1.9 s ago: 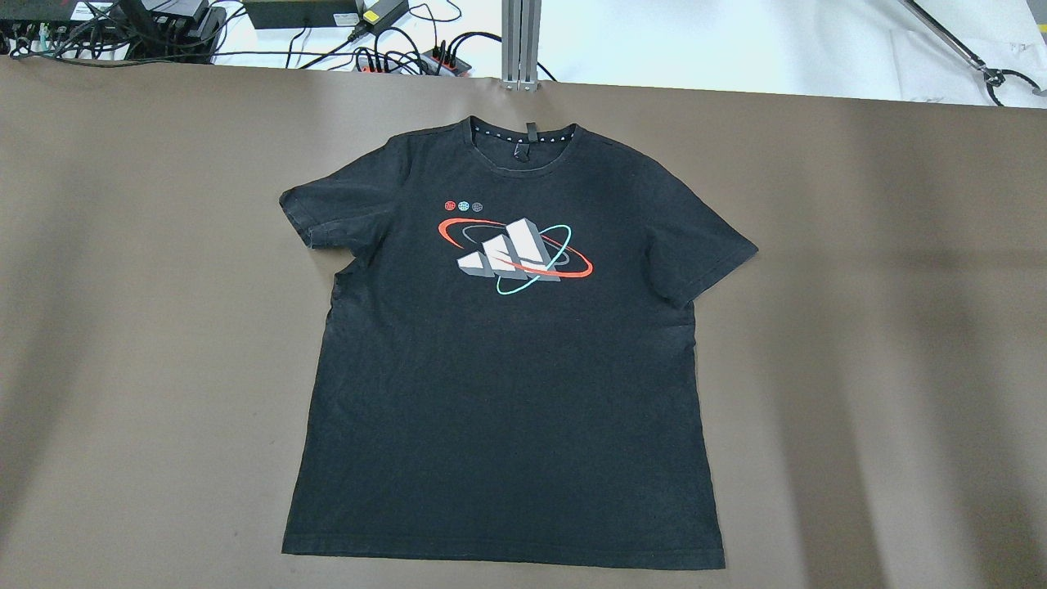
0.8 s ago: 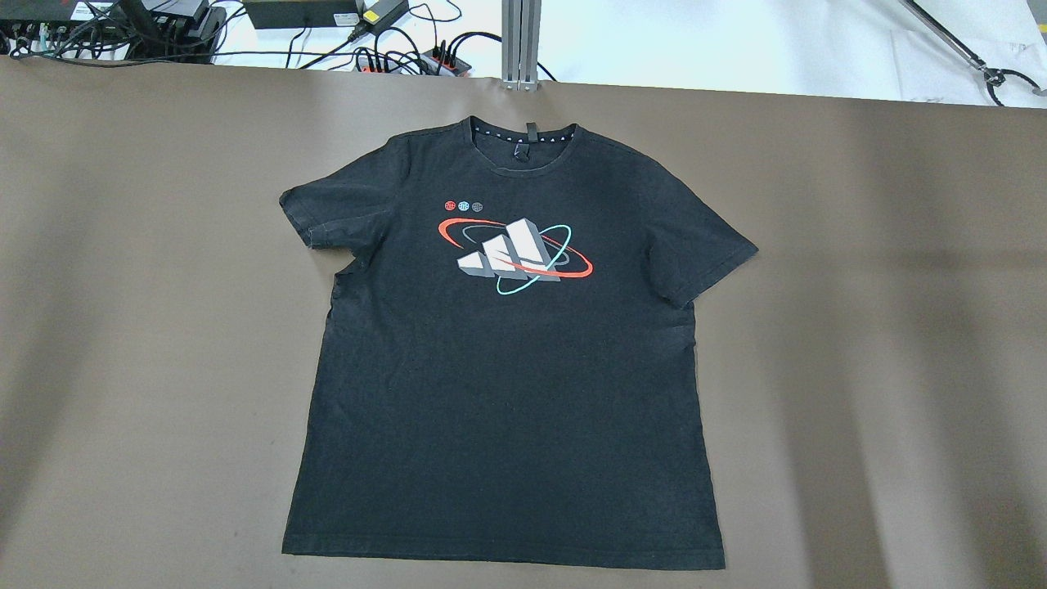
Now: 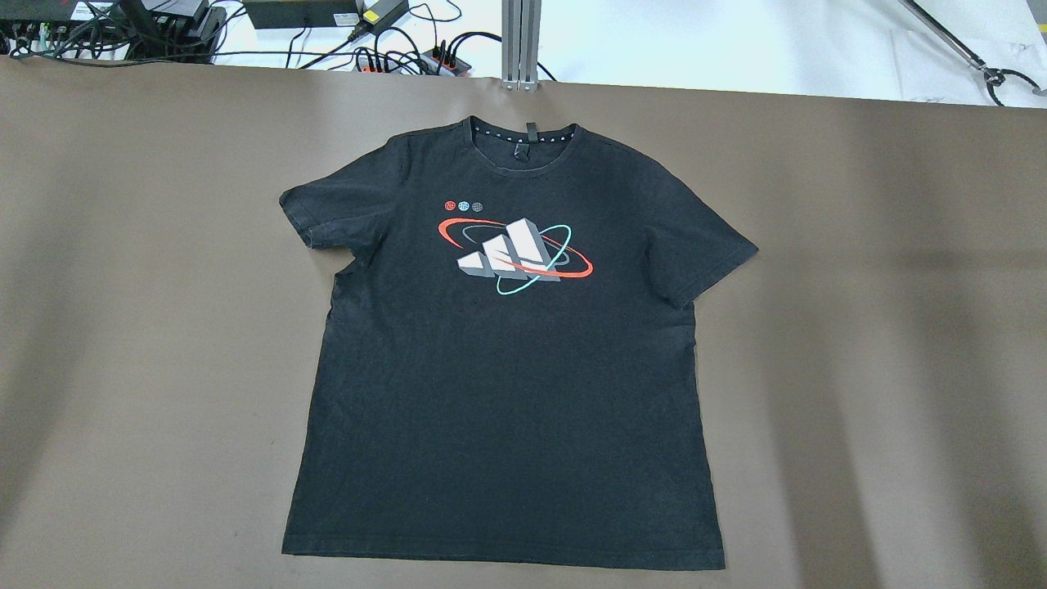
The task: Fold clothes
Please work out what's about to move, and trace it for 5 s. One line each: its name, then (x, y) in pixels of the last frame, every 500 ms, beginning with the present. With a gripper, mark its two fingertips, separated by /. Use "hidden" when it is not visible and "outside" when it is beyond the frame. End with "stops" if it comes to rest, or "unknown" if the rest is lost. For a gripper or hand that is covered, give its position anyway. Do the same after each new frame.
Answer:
robot's right gripper: outside (871, 237)/(928, 223) (764, 221)/(811, 225) (736, 241)/(773, 247) (740, 251)/(767, 255) (739, 253)/(750, 255) (704, 230)/(705, 230) (640, 240)/(641, 240) (619, 243)/(619, 243) (607, 231)/(608, 231) (591, 227)/(620, 232)

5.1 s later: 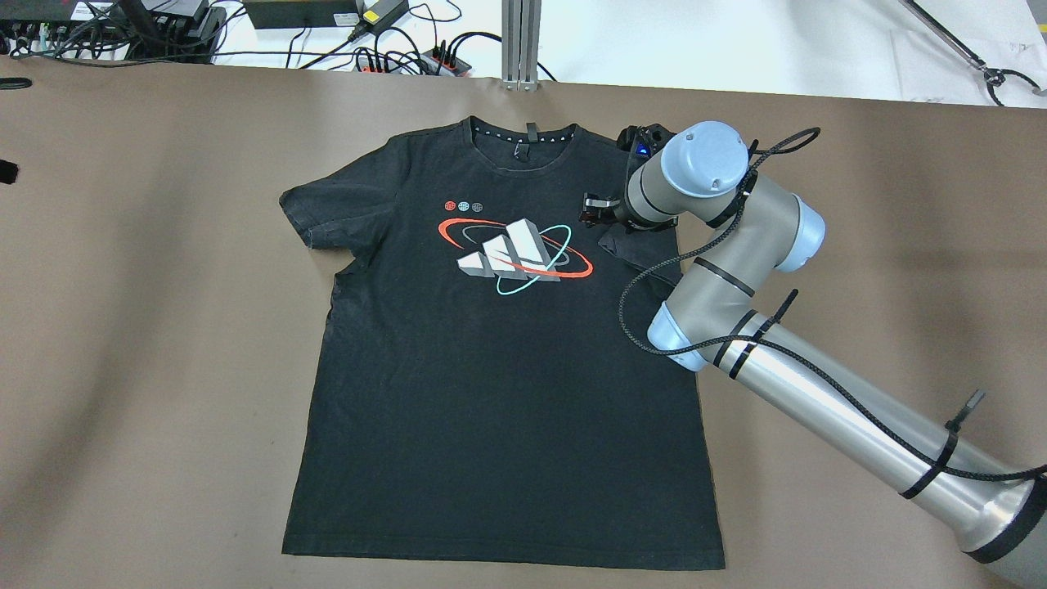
robot's left gripper: outside (111, 153)/(165, 165) (228, 176)/(271, 183) (247, 184)/(282, 189) (256, 190)/(288, 195) (265, 196)/(291, 201) (275, 202)/(294, 206) (289, 194)/(290, 194) (329, 179)/(329, 179) (417, 210)/(418, 210) (446, 218)/(447, 218)
robot's right gripper: (587, 226)/(623, 232) (586, 232)/(636, 240) (590, 237)/(641, 246) (592, 239)/(642, 248) (591, 242)/(641, 251) (591, 243)/(641, 252) (590, 246)/(640, 255) (585, 258)/(635, 266) (586, 261)/(636, 268) (589, 268)/(639, 275) (583, 278)/(632, 285)

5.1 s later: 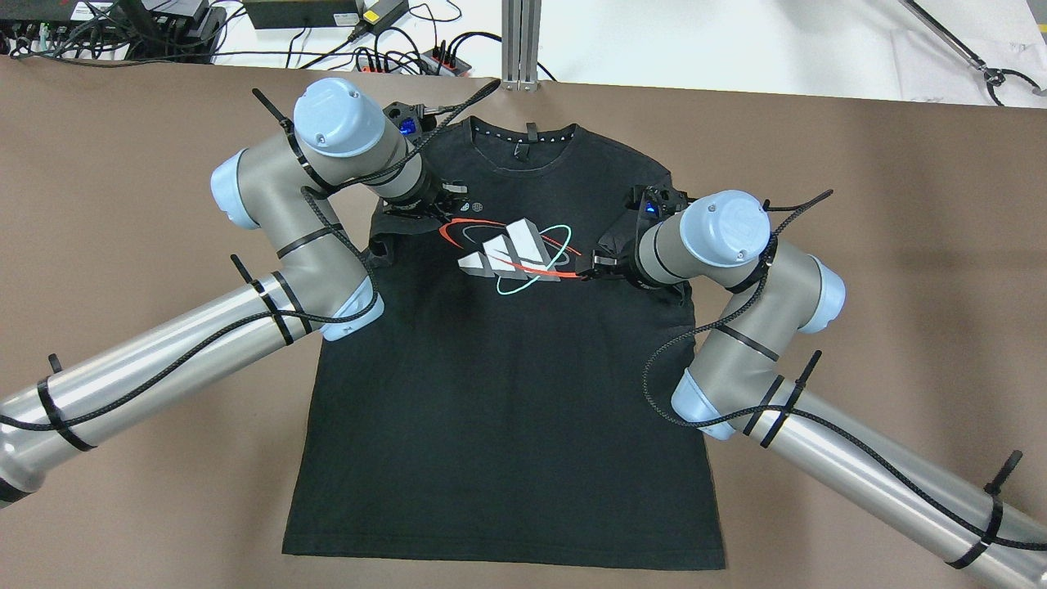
robot's left gripper: (451, 217)/(451, 217) (451, 206)/(457, 206) (419, 219)/(465, 208) (339, 315)/(396, 303) (319, 339)/(377, 327) (327, 345)/(385, 334) (330, 348)/(389, 338) (319, 358)/(378, 346) (249, 474)/(306, 457) (259, 550)/(296, 538) (276, 552)/(293, 546)
robot's right gripper: (582, 279)/(632, 285) (584, 280)/(635, 286) (595, 319)/(649, 336) (631, 443)/(689, 470) (698, 534)/(744, 554) (701, 560)/(739, 577) (719, 564)/(720, 565) (715, 569)/(715, 569) stops

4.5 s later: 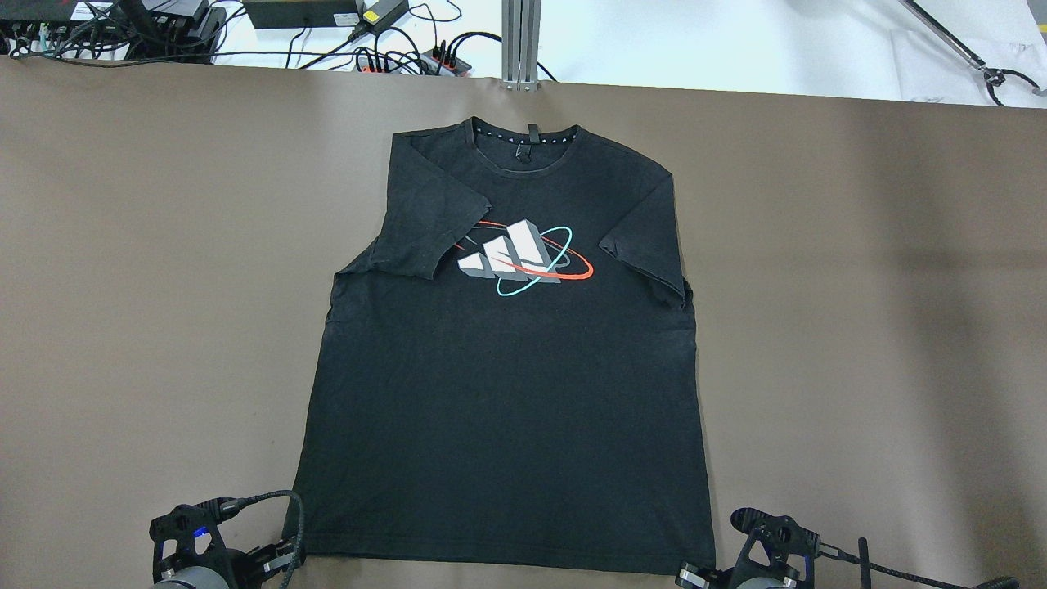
black printed T-shirt: (512, 360) (512, 360) (512, 360) (512, 360) (512, 360) (512, 360) (512, 360) (512, 360) (514, 358) (515, 327) (517, 293)
robot's left gripper: (259, 551)/(296, 538) (276, 552)/(293, 546) (283, 549)/(283, 549) (282, 547)/(282, 547) (281, 550)/(283, 549) (270, 555)/(294, 548) (284, 553)/(285, 553) (282, 550)/(282, 550) (303, 507)/(303, 506) (341, 361)/(342, 360) (319, 238)/(319, 238)
robot's right gripper: (711, 578)/(712, 578) (713, 577)/(713, 577) (713, 576)/(714, 577) (711, 575)/(712, 575) (712, 575)/(713, 576) (714, 575)/(715, 575) (714, 574)/(715, 574) (721, 576)/(722, 576) (707, 508)/(708, 508) (698, 360)/(698, 360) (714, 261)/(715, 262)

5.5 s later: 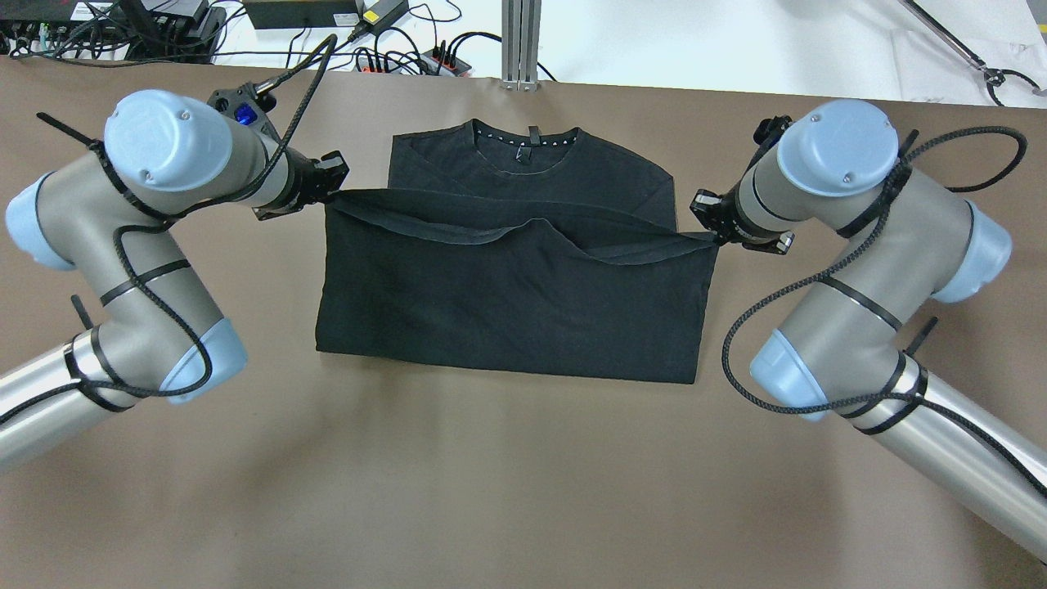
black printed T-shirt: (519, 262) (523, 240) (519, 231) stops
robot's left gripper: (333, 177)/(333, 177) (336, 155)/(336, 155) (329, 143)/(329, 143) (328, 143)/(328, 143) (326, 143)/(327, 143) (315, 147)/(333, 137) (309, 143)/(342, 126) (312, 137)/(345, 119) (316, 133)/(349, 114) stops
robot's right gripper: (722, 206)/(722, 206) (724, 168)/(725, 169) (707, 155)/(708, 155) (697, 156)/(698, 156) (687, 150)/(692, 153) (670, 143)/(694, 155) (677, 224)/(708, 238) (678, 311)/(710, 322) (679, 320)/(709, 331) (679, 329)/(692, 335) (681, 334)/(682, 334)

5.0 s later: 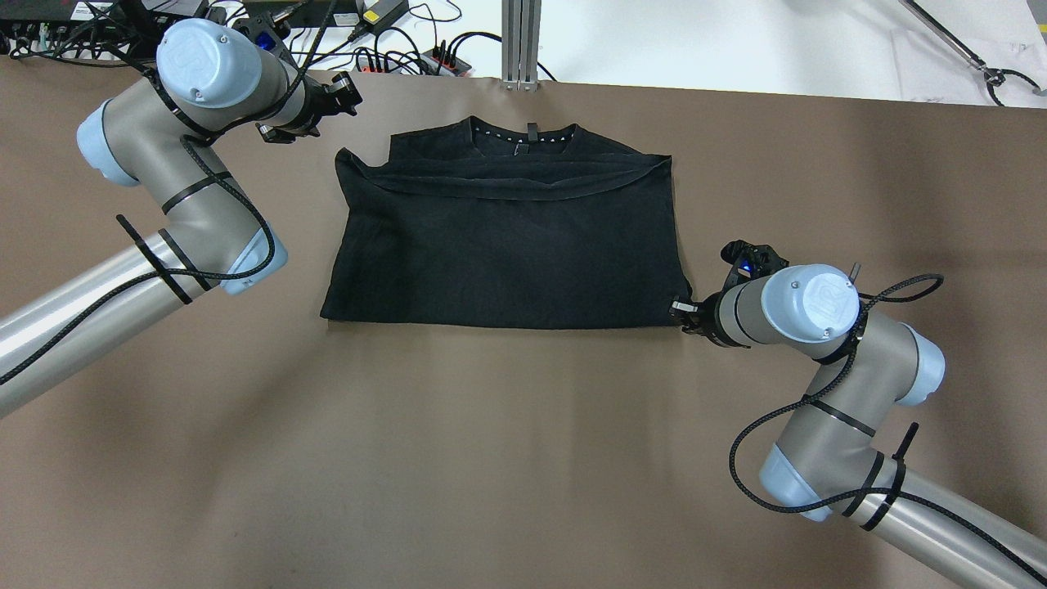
black printed T-shirt: (512, 231) (520, 264) (533, 347) (548, 402) (553, 419) (553, 419) (553, 419) (553, 419) (553, 419) (554, 416) (537, 357)
robot's left gripper: (316, 131)/(350, 111) (318, 131)/(351, 111) (318, 137)/(352, 117) (324, 139)/(357, 118) (350, 206)/(383, 184) (327, 325)/(360, 304) (325, 359)/(356, 339) (322, 369)/(353, 350) (331, 375)/(352, 361) (349, 313)/(351, 312) (438, 159)/(439, 158)
robot's right gripper: (681, 333)/(682, 333) (665, 418)/(666, 418) (630, 580)/(630, 580) outside (623, 565)/outside (608, 486)/(644, 527) (594, 461)/(629, 502) (593, 454)/(628, 496) stops

